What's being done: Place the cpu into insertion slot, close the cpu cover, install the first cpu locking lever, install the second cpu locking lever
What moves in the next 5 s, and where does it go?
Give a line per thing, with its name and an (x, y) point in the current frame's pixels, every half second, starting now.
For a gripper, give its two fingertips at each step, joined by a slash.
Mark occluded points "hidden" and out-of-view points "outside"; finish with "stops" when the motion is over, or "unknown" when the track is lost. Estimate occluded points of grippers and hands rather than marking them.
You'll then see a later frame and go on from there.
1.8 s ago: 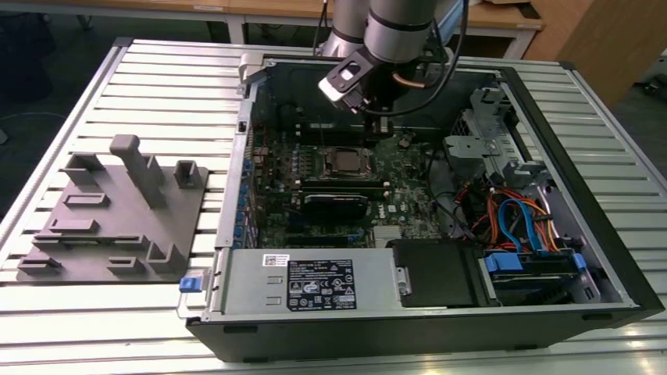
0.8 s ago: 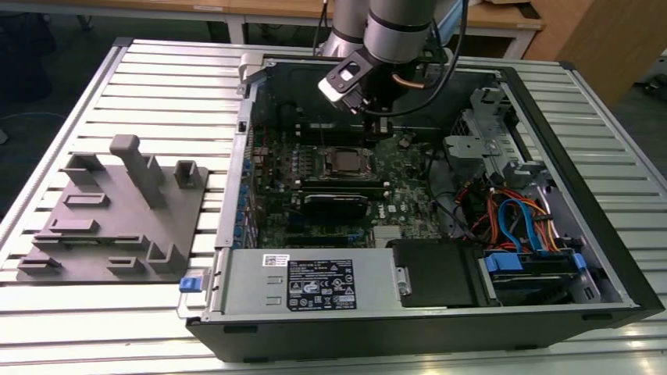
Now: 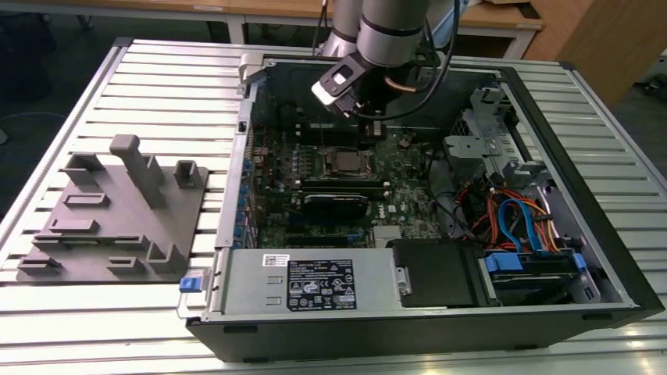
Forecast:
metal cpu locking lever: (361, 136) (357, 139) (354, 142) (350, 144) stops
gripper: (361, 154)/(361, 154) (351, 156)/(351, 156) (342, 159)/(342, 159) (338, 162)/(338, 162) (335, 164)/(335, 164) (335, 166)/(335, 166) (335, 165)/(335, 165) (335, 163)/(335, 163) (339, 163)/(339, 163) stops

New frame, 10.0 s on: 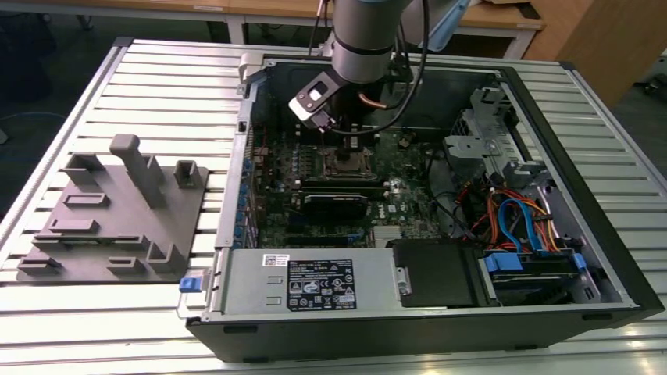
gripper: (342, 164)/(342, 164) (343, 164)/(343, 164) (343, 164)/(343, 164) (343, 164)/(343, 164) (344, 162)/(344, 162) (345, 155)/(345, 155) (346, 150)/(345, 150) stops

